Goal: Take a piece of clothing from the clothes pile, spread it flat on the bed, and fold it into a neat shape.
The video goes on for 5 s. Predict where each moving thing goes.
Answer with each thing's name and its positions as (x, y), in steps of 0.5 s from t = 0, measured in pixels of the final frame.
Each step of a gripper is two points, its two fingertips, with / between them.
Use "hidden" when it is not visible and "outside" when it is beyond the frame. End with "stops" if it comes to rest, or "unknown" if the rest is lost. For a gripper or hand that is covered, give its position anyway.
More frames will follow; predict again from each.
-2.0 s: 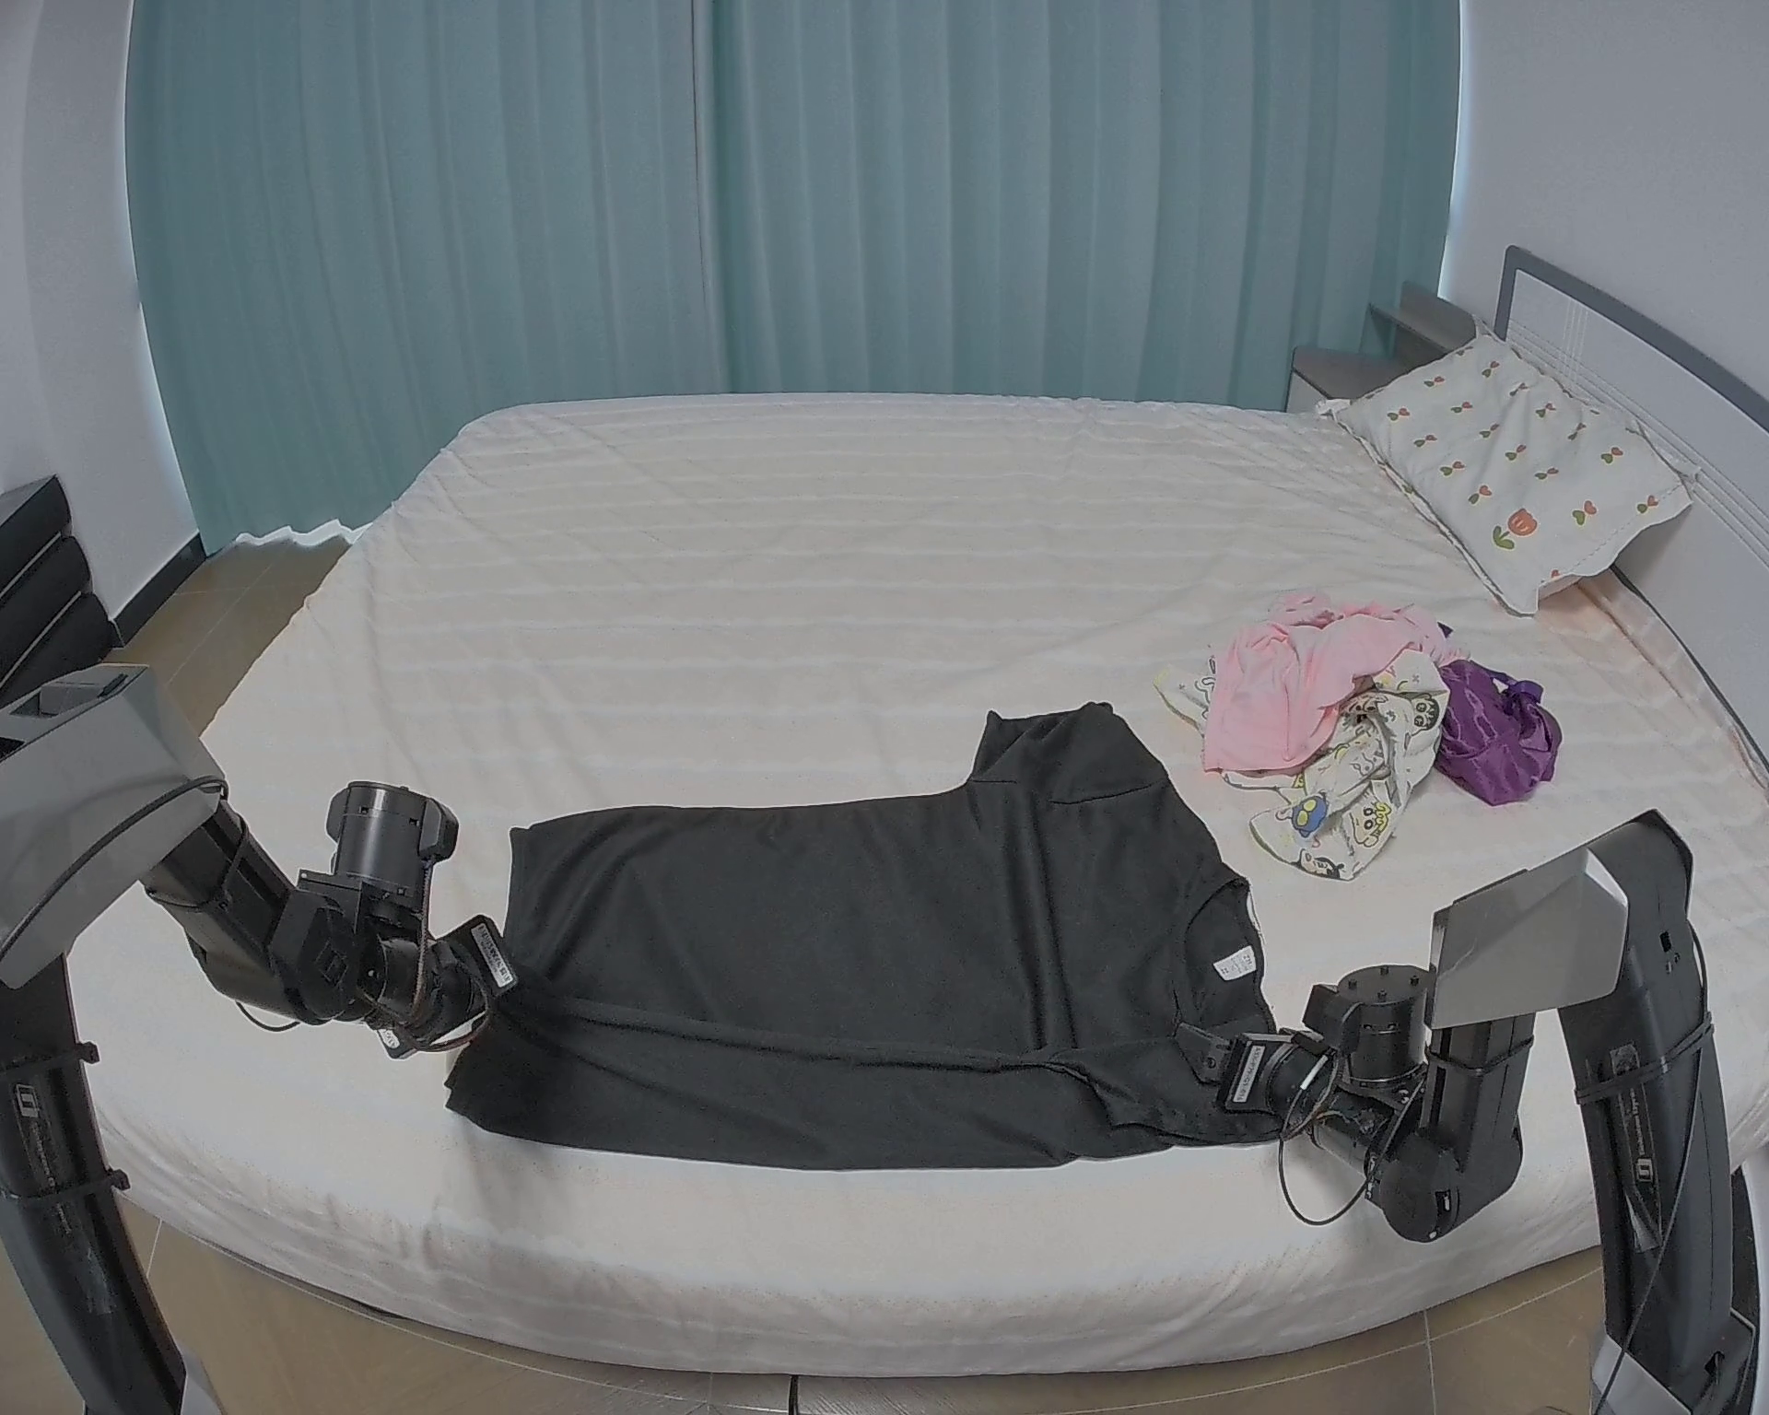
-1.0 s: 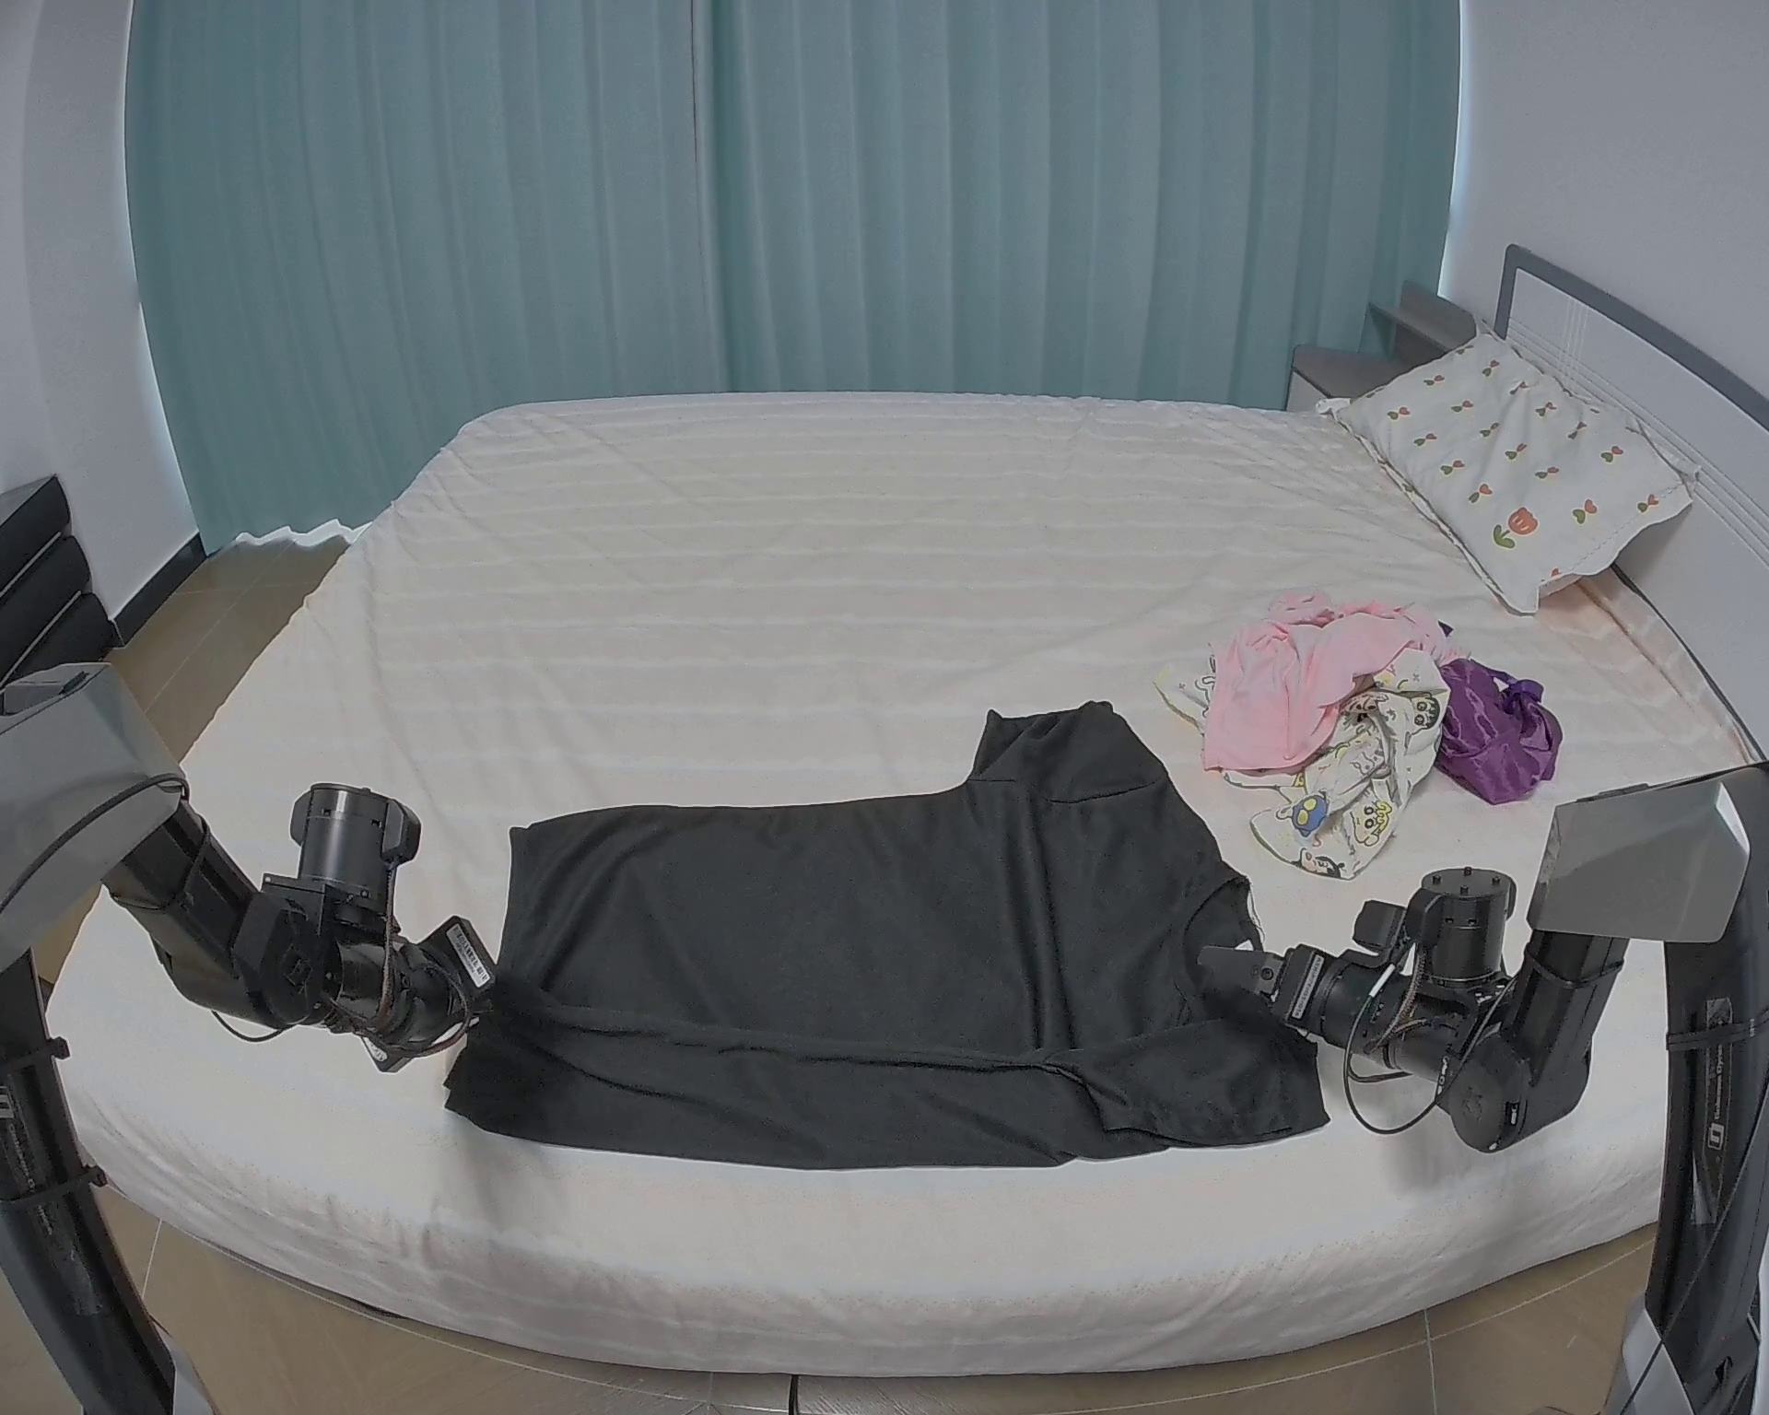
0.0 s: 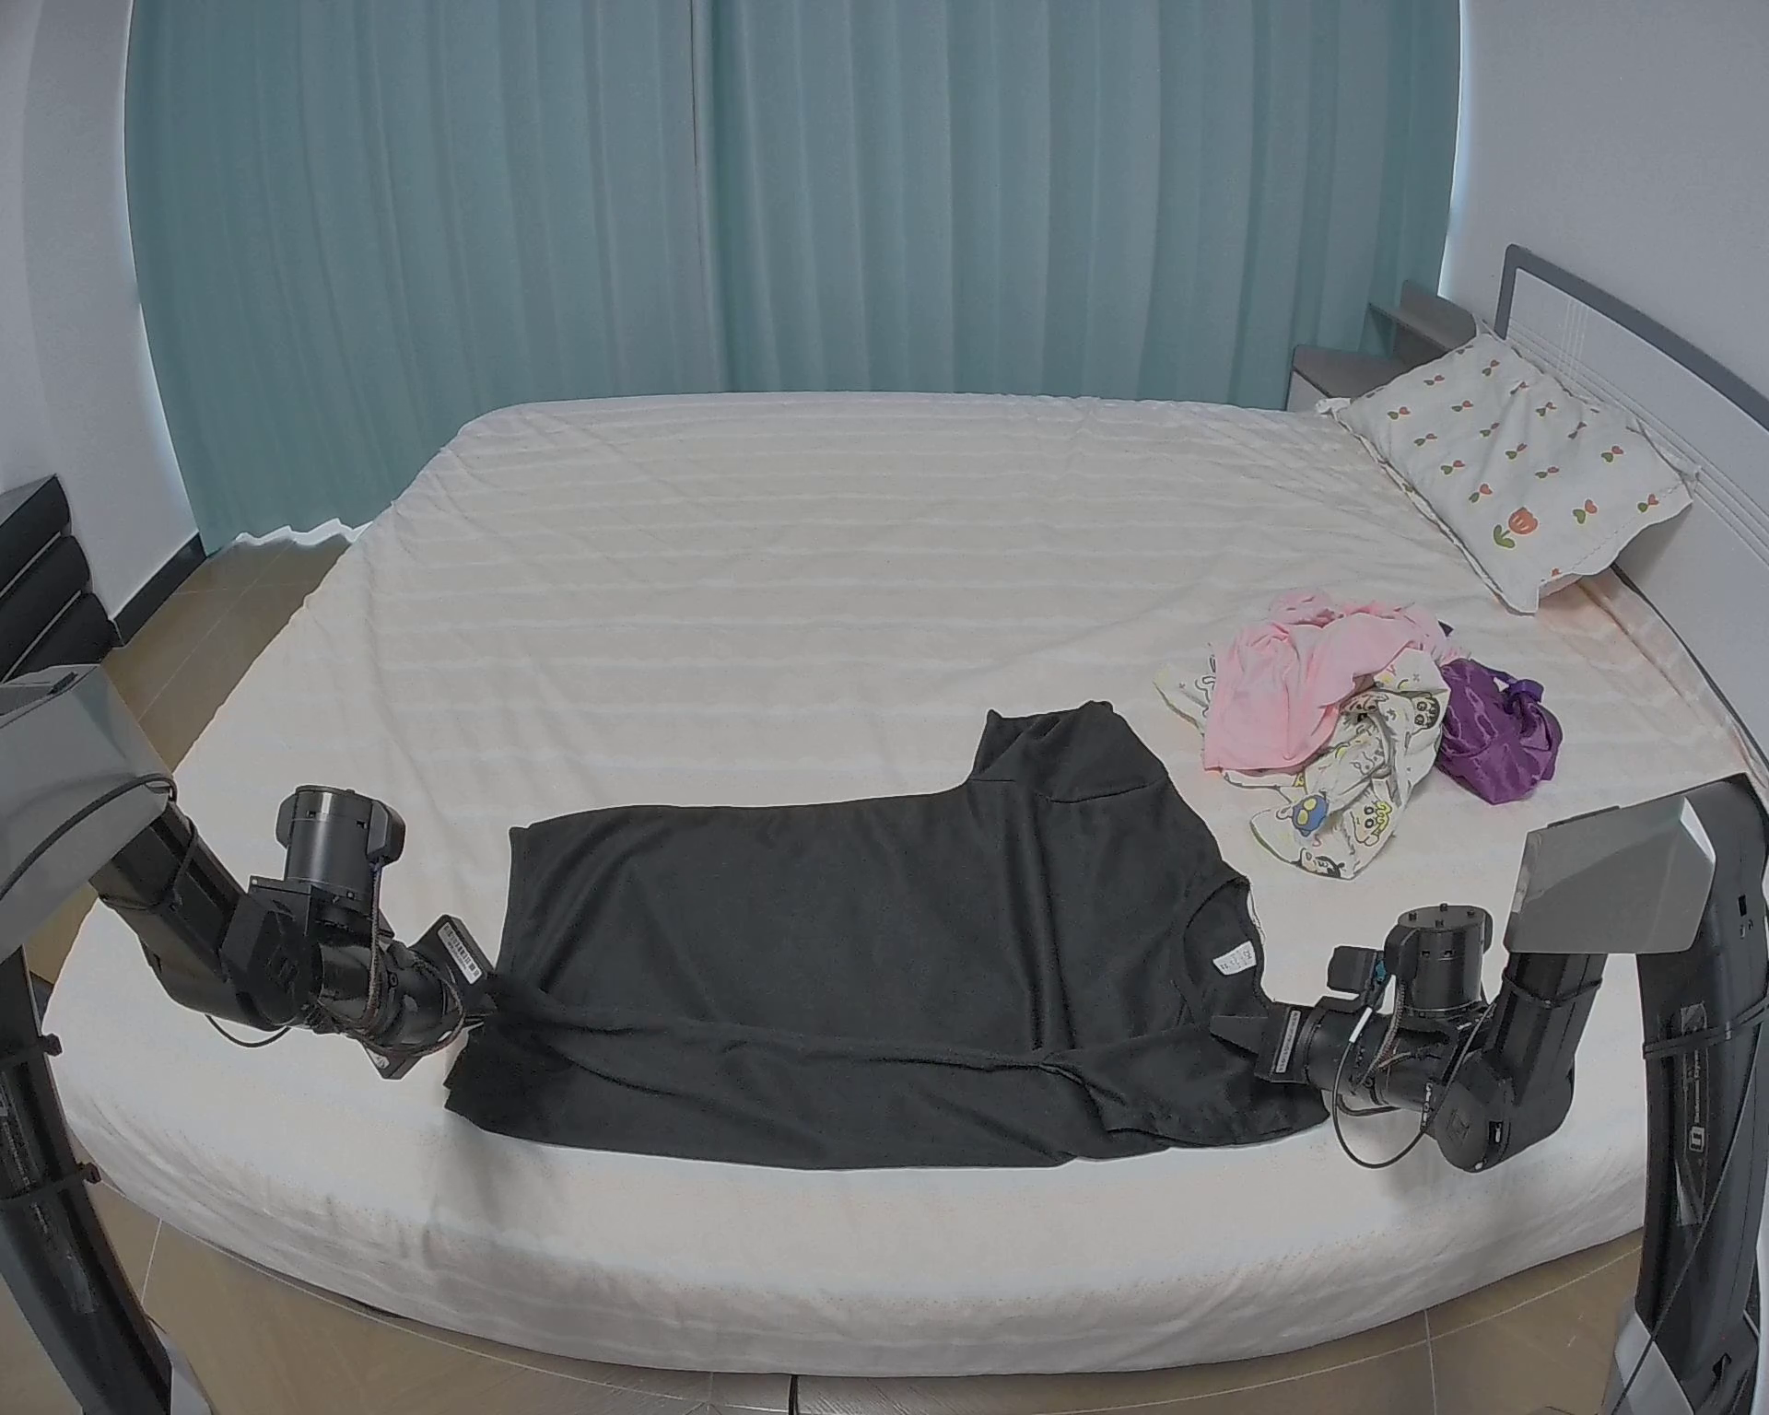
black T-shirt: (890, 967) (890, 968) (890, 969) (890, 970) (889, 968) (888, 962) (890, 959) (890, 958) (890, 957) (890, 985) (890, 1049)
robot's left gripper: (483, 1012)/(488, 1007) (470, 1014)/(475, 1009) (428, 1071)/(433, 1066) (400, 1132)/(405, 1128) (406, 1080)/(411, 1076) (443, 1005)/(448, 1000) (484, 992)/(489, 988) (468, 1020)/(521, 977) (443, 1038)/(528, 960) (448, 1015)/(524, 921) (451, 1029)/(527, 936)
robot's right gripper: (1215, 1019)/(1235, 1021) (1249, 984)/(1253, 985) (1273, 949)/(1277, 950) (1297, 974)/(1301, 975) (1303, 934)/(1307, 935) (1269, 903)/(1273, 904) (1244, 911)/(1248, 912) (1221, 911)/(1248, 920) (1237, 849)/(1300, 893) (1249, 832)/(1304, 900) (1239, 844)/(1294, 911)

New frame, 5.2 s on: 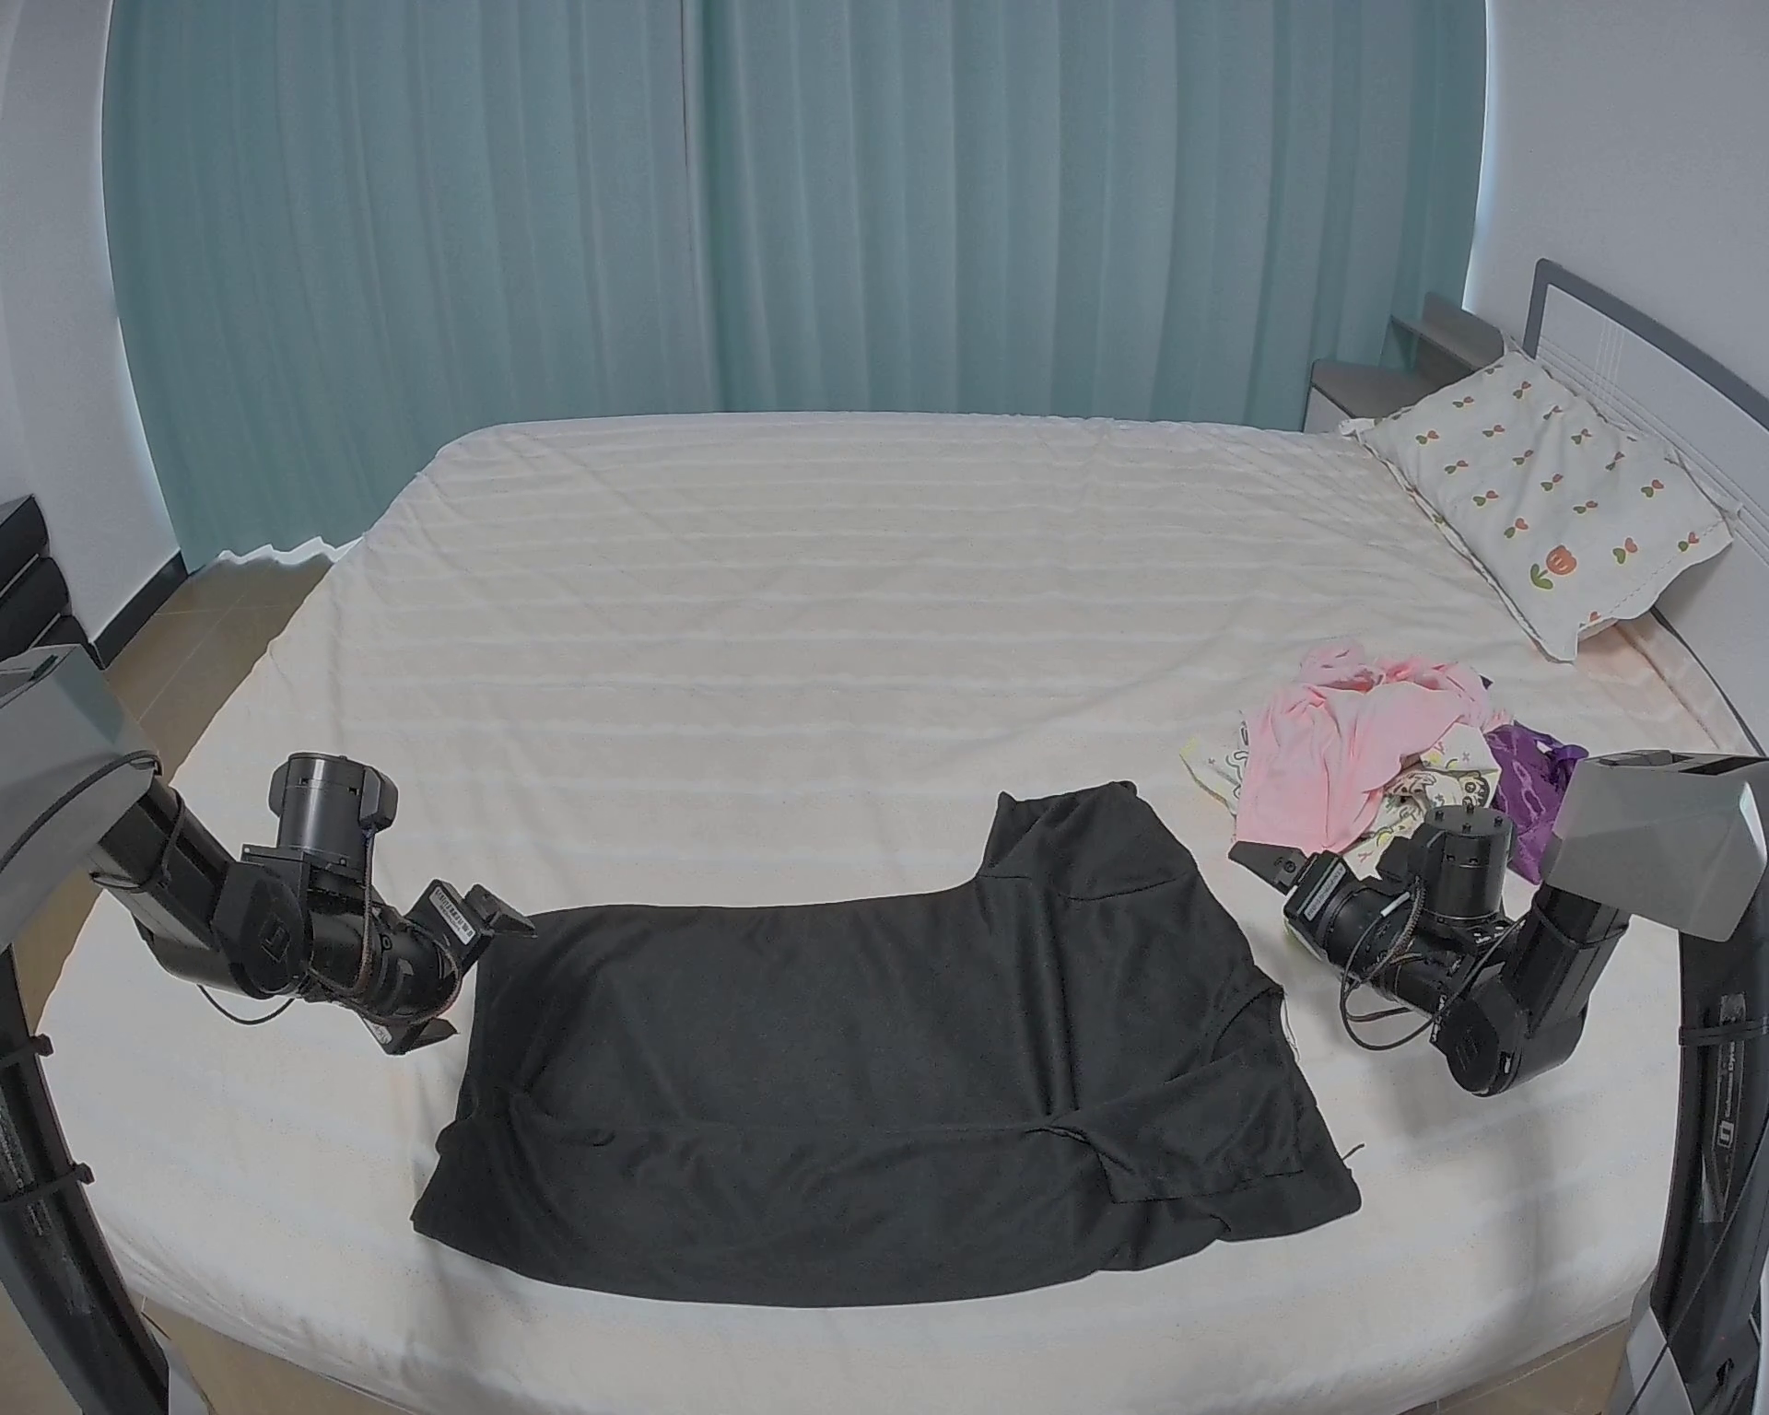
robot's left gripper: (452, 1026)/(527, 932) (458, 946)/(530, 853) (461, 934)/(529, 857) (479, 957)/(545, 891) (504, 908)/(507, 903) (500, 892)/(503, 886) (499, 896)/(502, 890) (496, 888)/(499, 883) (462, 852)/(466, 847) (459, 849)/(462, 844) (447, 869)/(451, 863)
robot's right gripper: (1237, 849)/(1293, 916) (1228, 861)/(1285, 926) (1205, 879)/(1267, 939) (1199, 880)/(1261, 940) (1185, 861)/(1254, 909) (1137, 828)/(1217, 848) (1107, 828)/(1187, 838) (1151, 836)/(1156, 837) (1173, 785)/(1178, 786) (1174, 786)/(1179, 787) (1200, 813)/(1205, 815)

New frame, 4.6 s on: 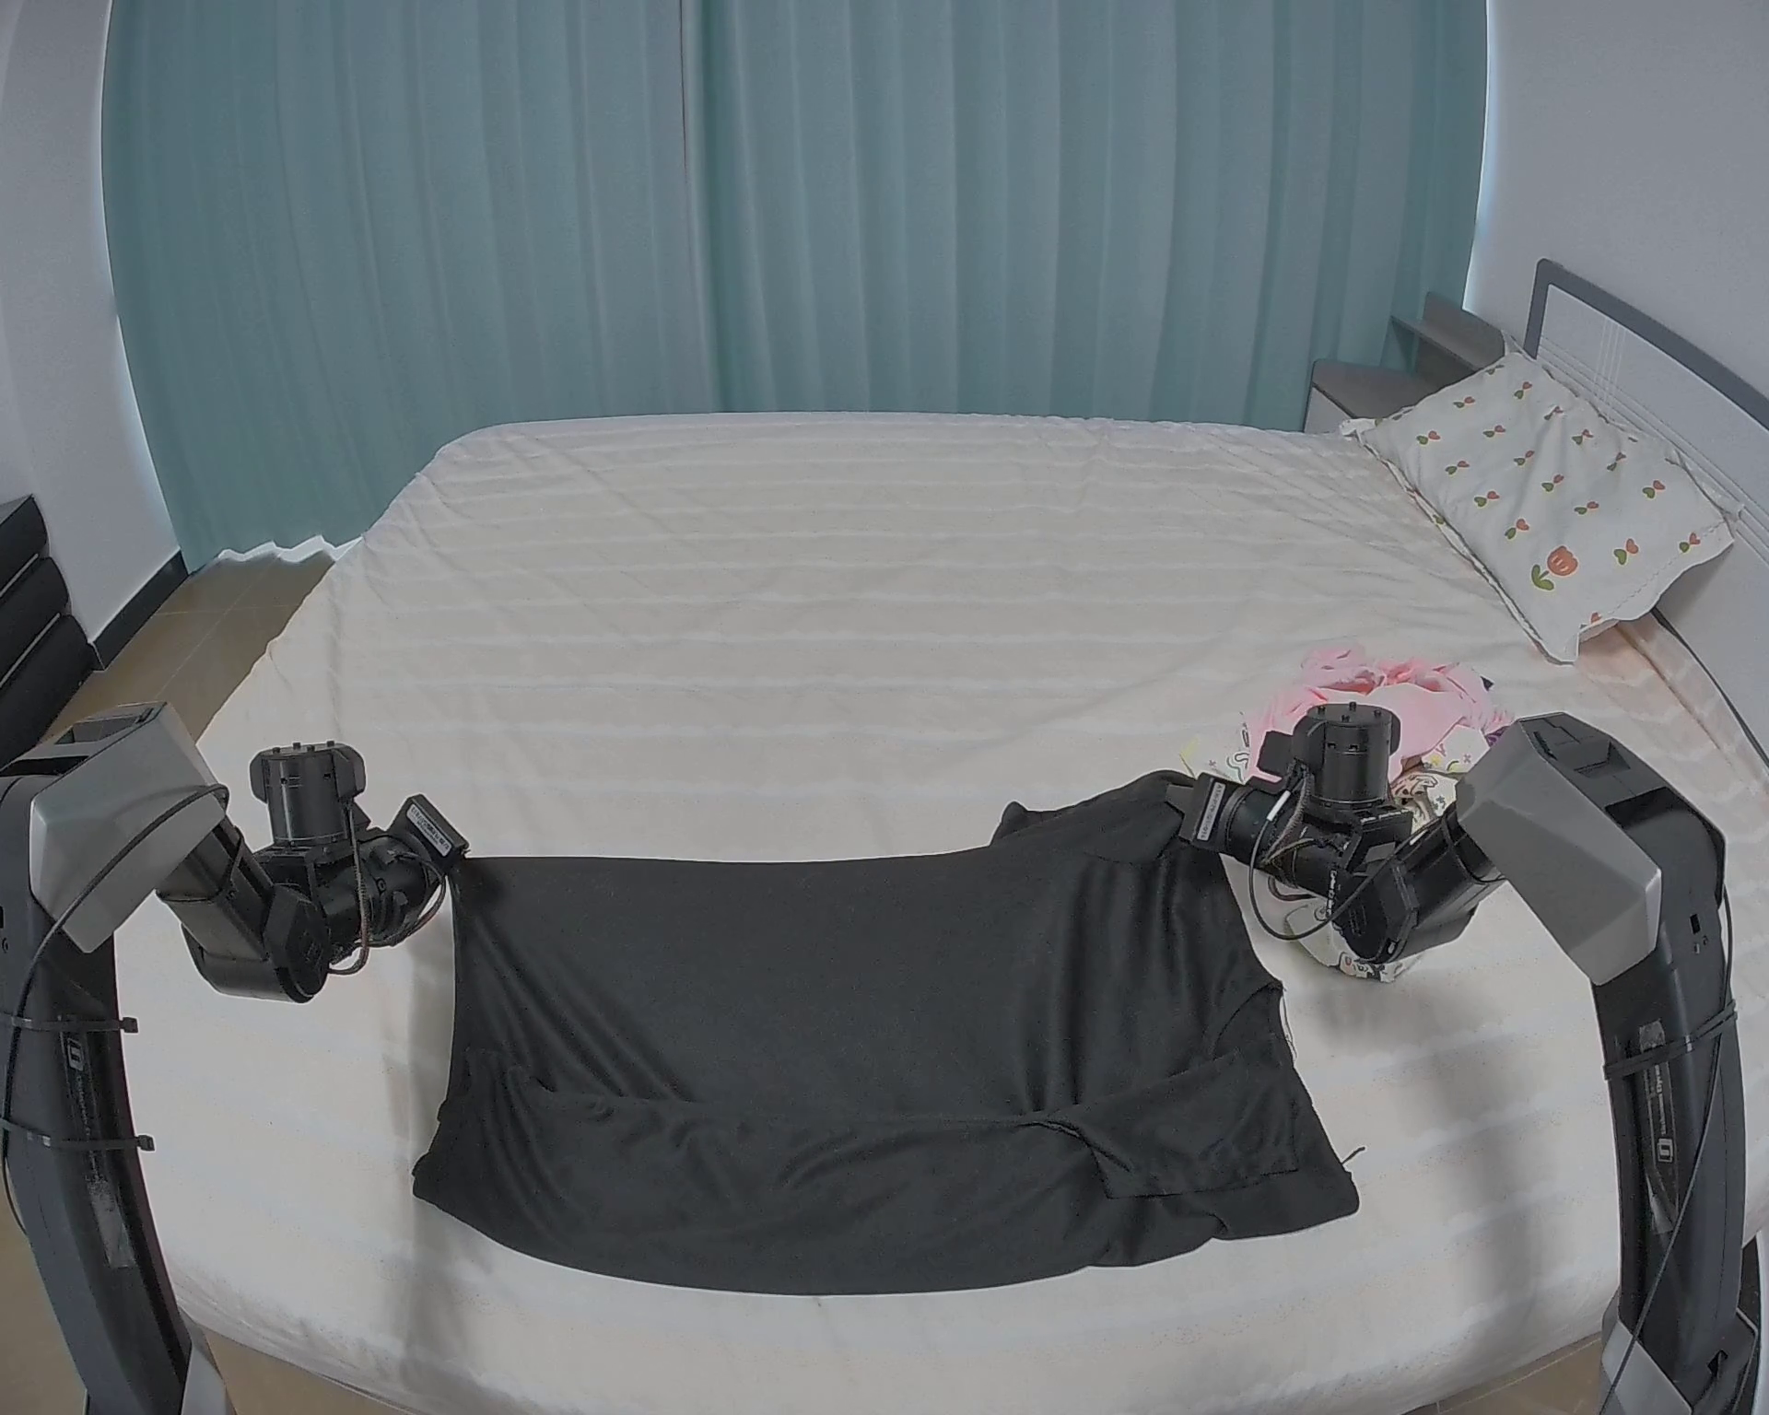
black T-shirt: (884, 1053) (884, 1072) (886, 1101) (890, 1120) (890, 1122) (890, 1122) (890, 1122) (890, 1122) (890, 1107) (888, 1070) (884, 1035)
robot's left gripper: (457, 850)/(461, 844) (445, 878)/(449, 872) (443, 972)/(447, 967) (452, 1065)/(460, 1058) (412, 1120)/(477, 1039) (419, 1059)/(455, 946) (426, 1072)/(463, 960) (427, 1086)/(465, 975) (428, 1085)/(466, 975) (433, 1101)/(473, 991) (432, 1104)/(472, 998)
robot's right gripper: (1178, 791)/(1183, 792) (1208, 825)/(1212, 827) (1234, 920)/(1238, 922) (1243, 1016)/(1250, 1017) (1234, 959)/(1303, 991) (1191, 937)/(1254, 983) (1216, 999)/(1221, 1002) (1240, 1019)/(1247, 1023) (1237, 968)/(1305, 1012) (1243, 957)/(1306, 1027) (1187, 1011)/(1256, 1085)

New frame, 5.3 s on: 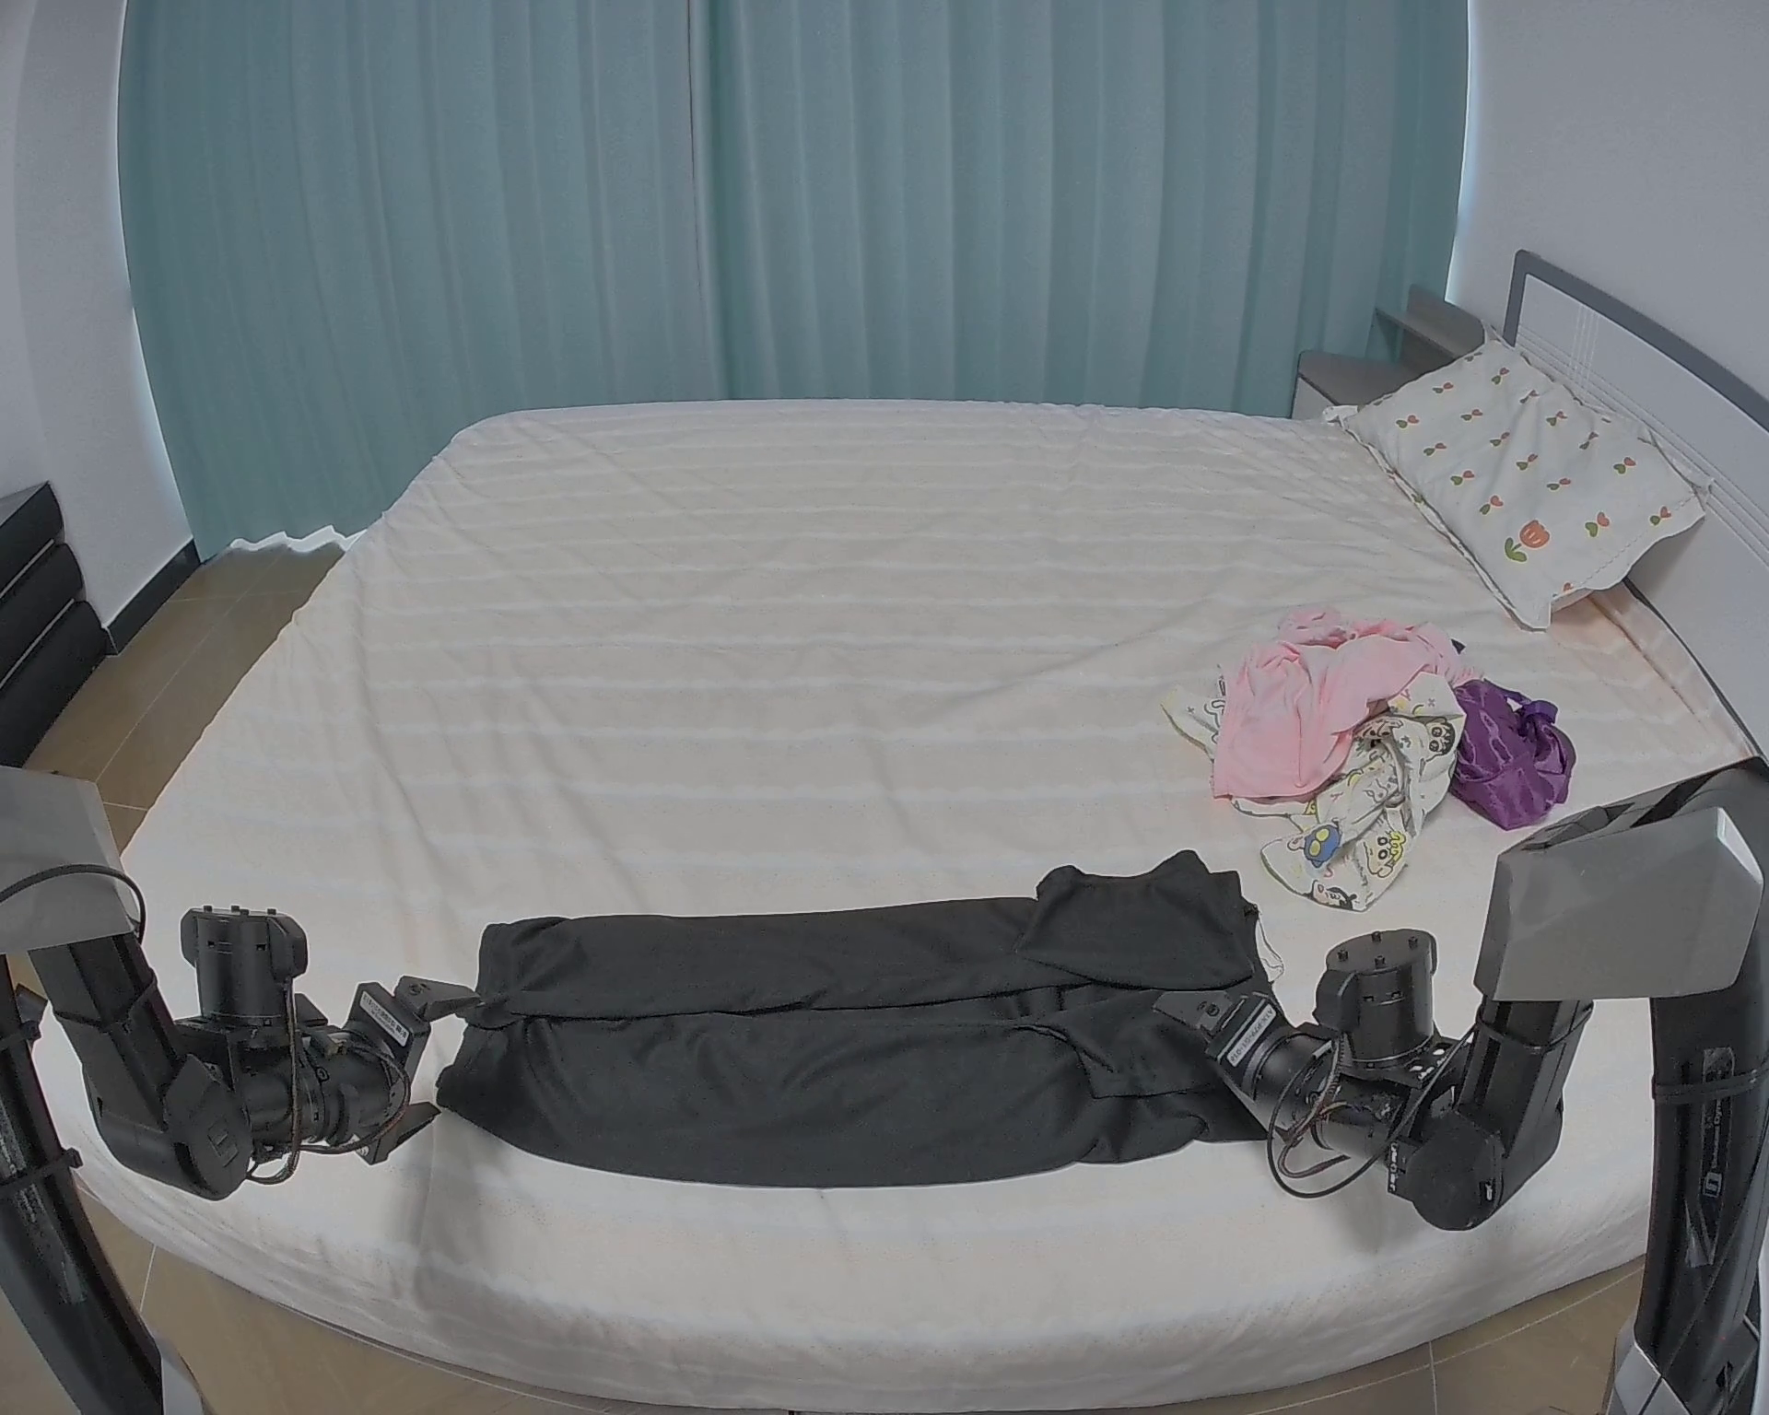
robot's left gripper: (433, 1106)/(473, 1000) (433, 1106)/(473, 1000) (433, 1106)/(474, 1000) (434, 1106)/(475, 1000) (434, 1107)/(475, 1001) (434, 1108)/(475, 1001) (435, 1107)/(475, 1001) (435, 1107)/(475, 1001) (435, 1107)/(475, 1001) (430, 1105)/(477, 1004) (413, 1064)/(491, 1002)
robot's right gripper: (1169, 1000)/(1235, 1078) (1149, 1017)/(1220, 1096) (1135, 1014)/(1202, 1099) (1170, 1057)/(1176, 1065) (1191, 1069)/(1195, 1073) (1210, 1108)/(1215, 1111) (1179, 1107)/(1258, 1152) (1198, 1001)/(1278, 1074) (1159, 964)/(1228, 1044) (1203, 971)/(1265, 1050) (1203, 986)/(1266, 1063)

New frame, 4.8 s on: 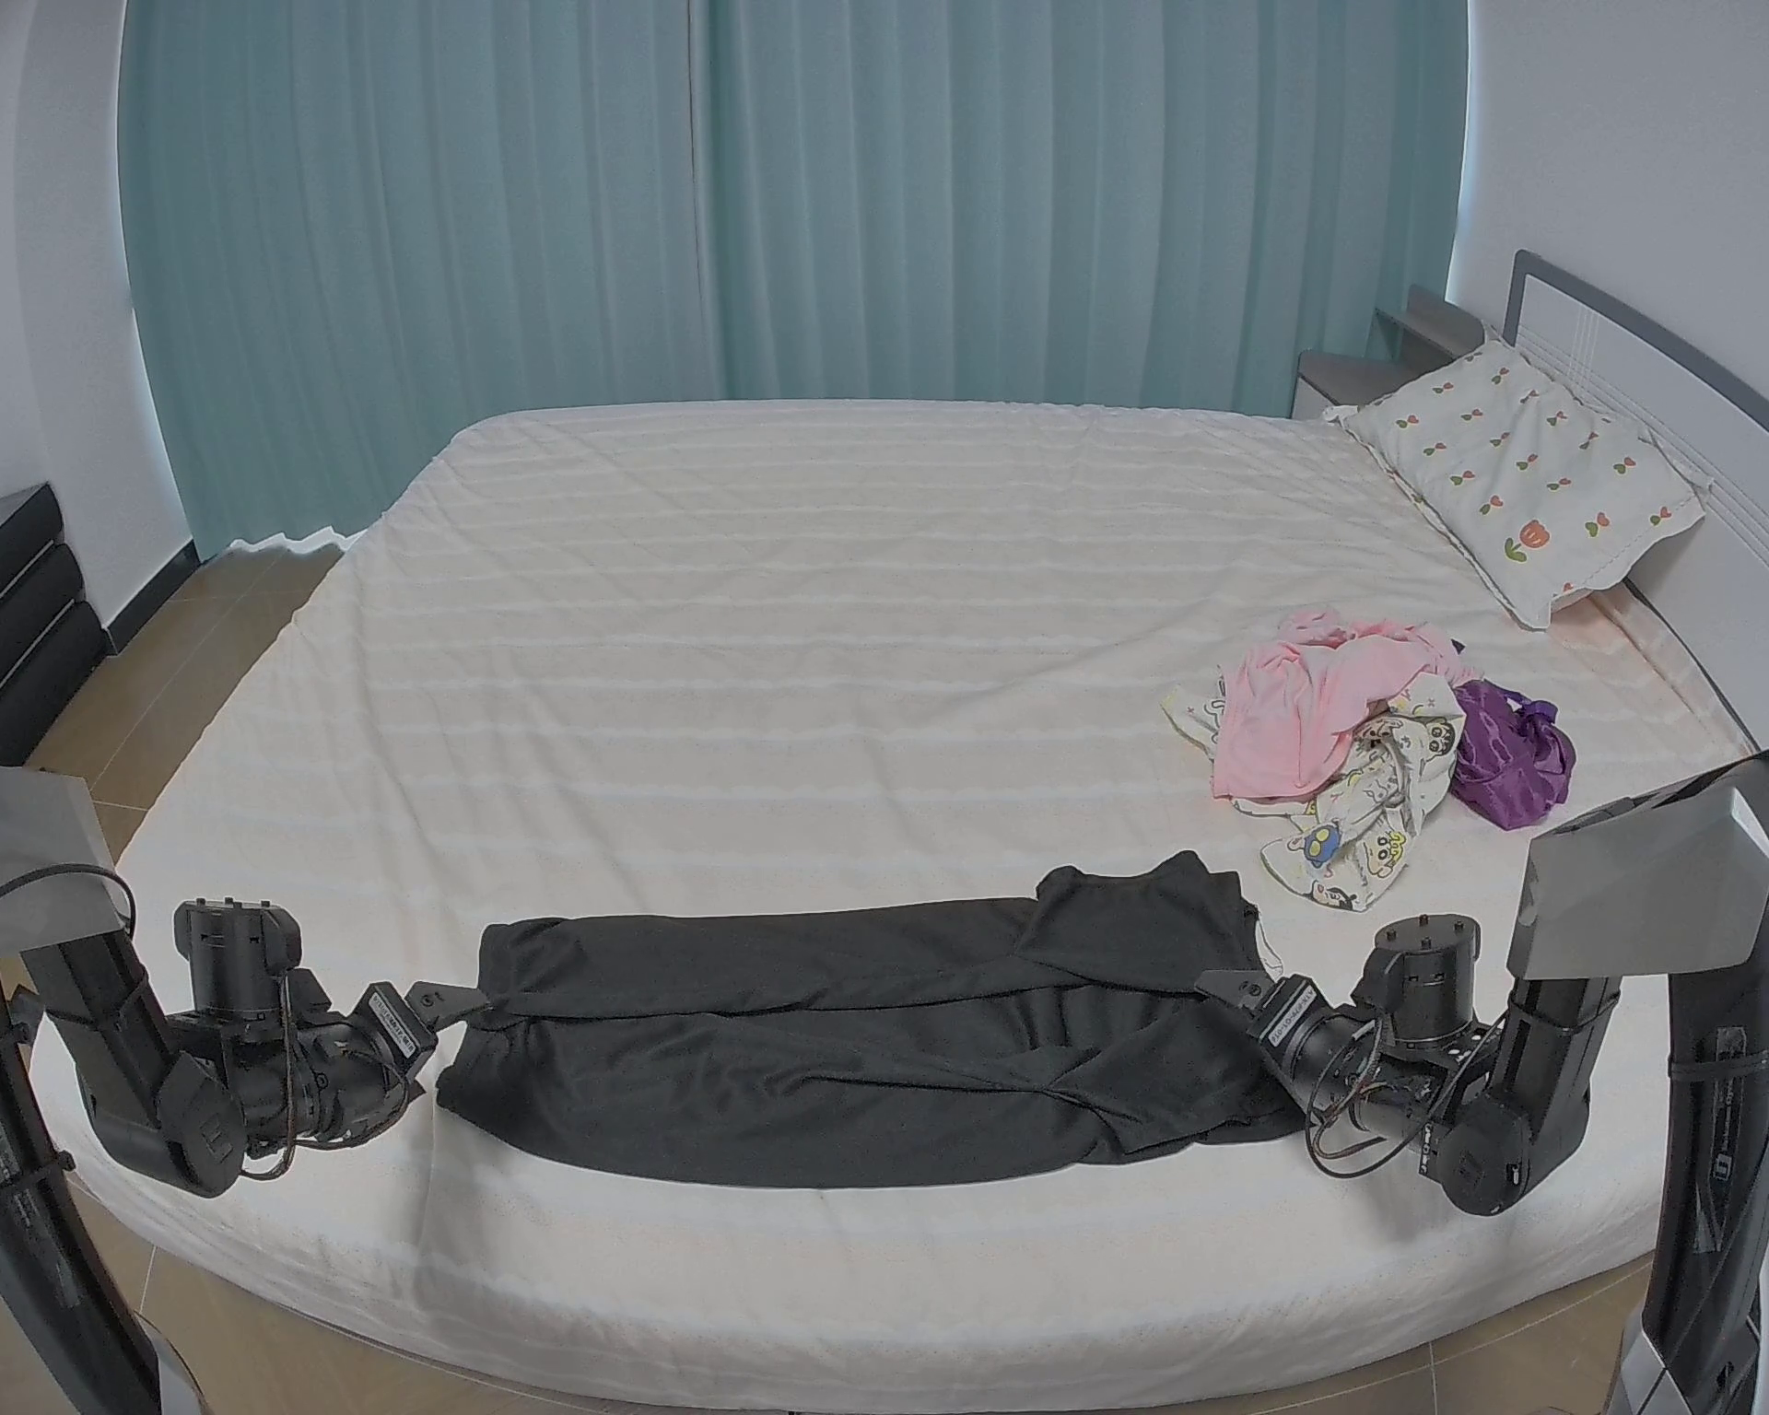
robot's left gripper: (418, 1086)/(481, 1002) (428, 1064)/(518, 1033) (443, 1098)/(448, 1097) (417, 1146)/(423, 1145) (370, 1133)/(458, 1115) (392, 983)/(474, 923) (458, 1003)/(539, 943) (463, 1007)/(542, 948) (488, 959)/(493, 955) (479, 918)/(483, 914) (453, 954)/(498, 908)
robot's right gripper: (1207, 978)/(1268, 1056) (1197, 993)/(1261, 1069) (1192, 998)/(1257, 1073) (1191, 999)/(1256, 1075) (1188, 1002)/(1253, 1077) stops

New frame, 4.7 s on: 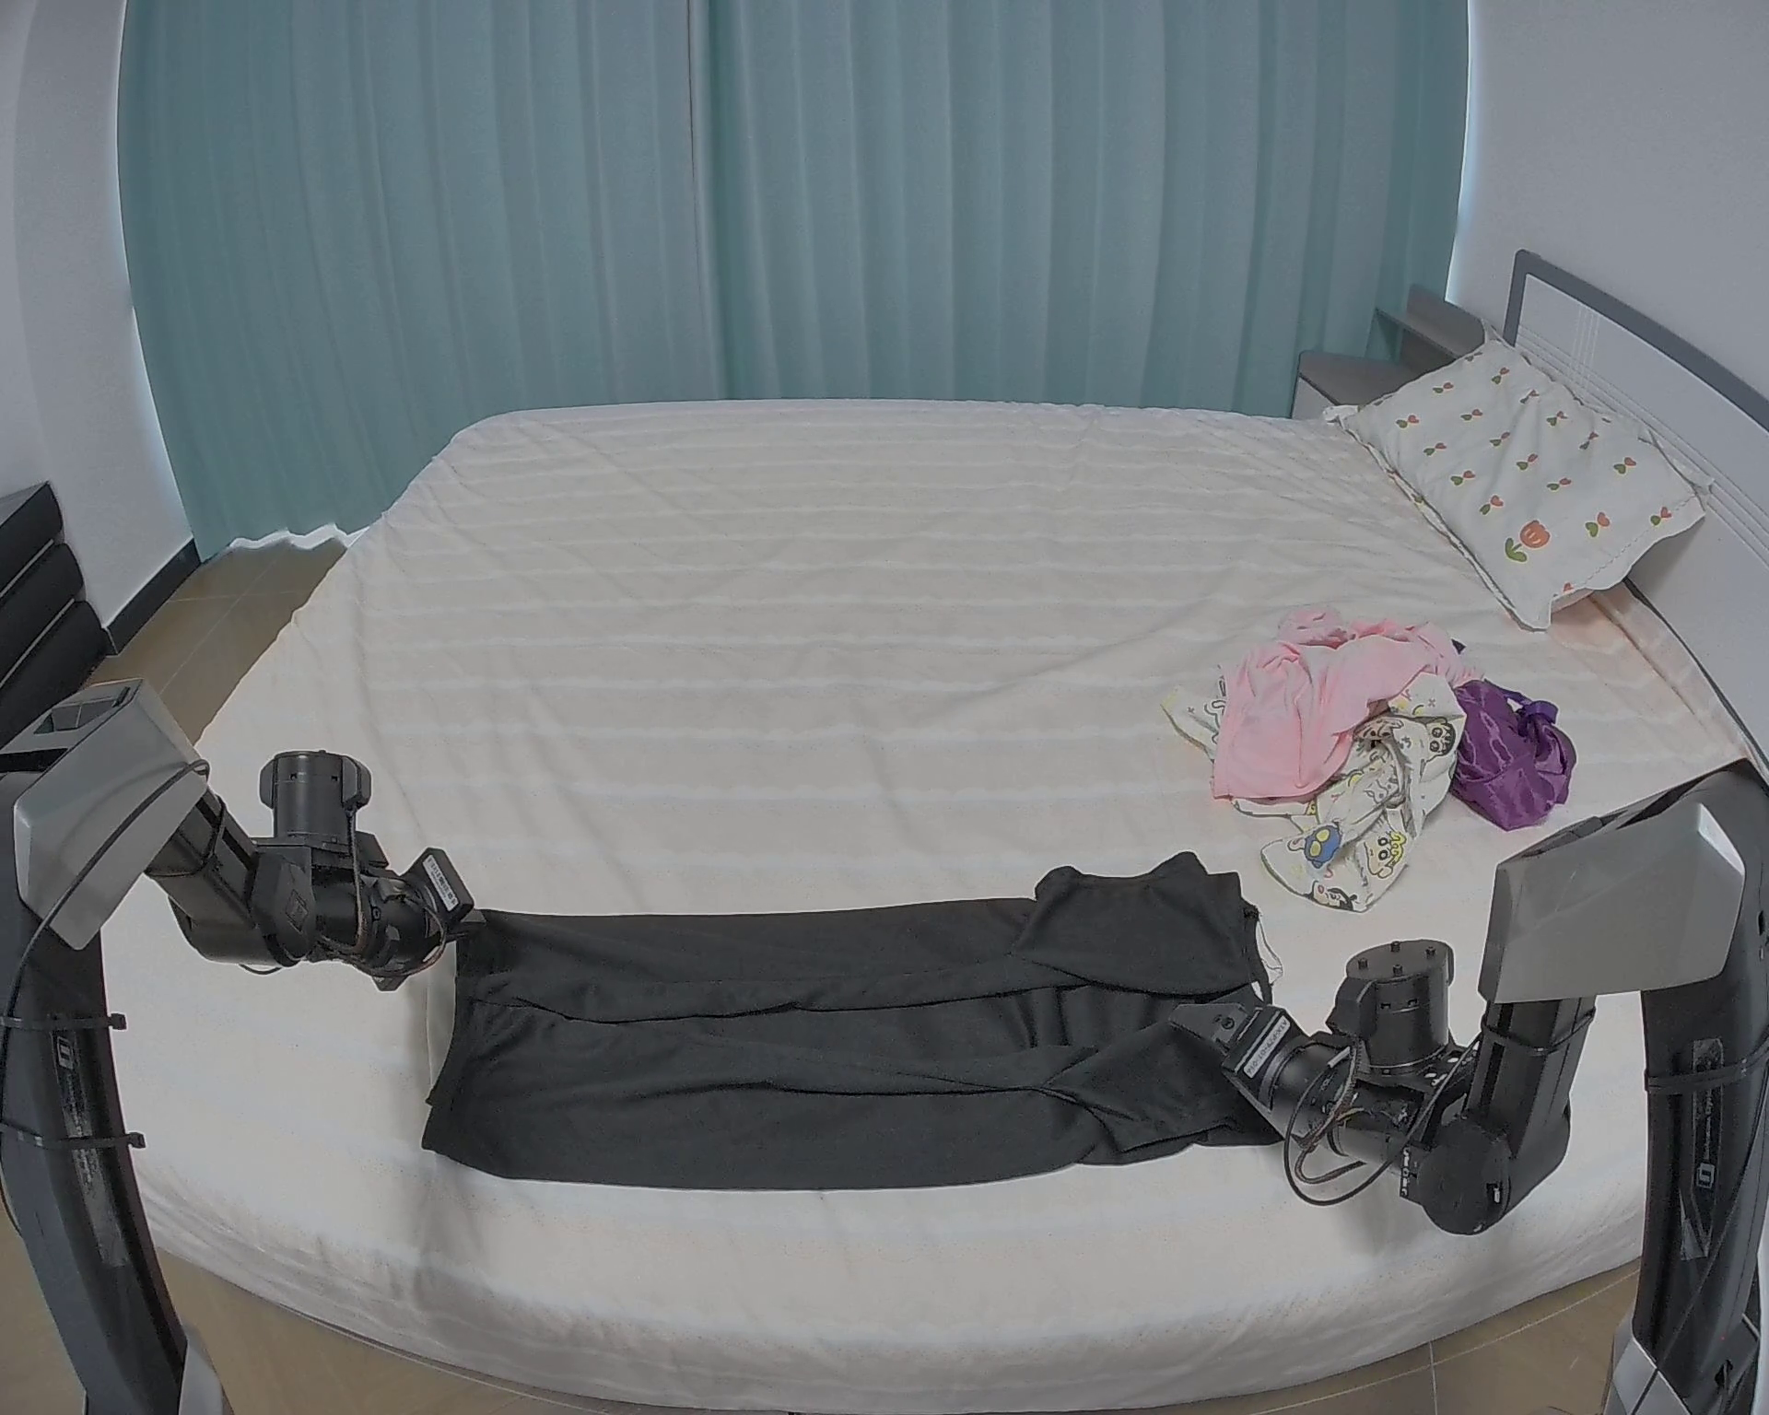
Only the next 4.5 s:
robot's left gripper: (475, 924)/(479, 920) (434, 970)/(499, 894) (432, 1035)/(482, 939) (439, 1050)/(489, 952) (444, 1056)/(495, 959) (444, 1054)/(495, 957) (444, 1056)/(495, 959) (444, 1057)/(495, 960) (444, 1057)/(495, 960) (426, 1022)/(487, 933)
robot's right gripper: (1180, 1013)/(1248, 1085) (1193, 982)/(1258, 1057) (1217, 923)/(1285, 992) (1082, 970)/(1165, 1028) (945, 1053)/(1043, 1104) (900, 1049)/(1009, 1094) (893, 1036)/(1005, 1076) (906, 981)/(1013, 1028) (916, 974)/(1021, 1022) (981, 933)/(1082, 994)

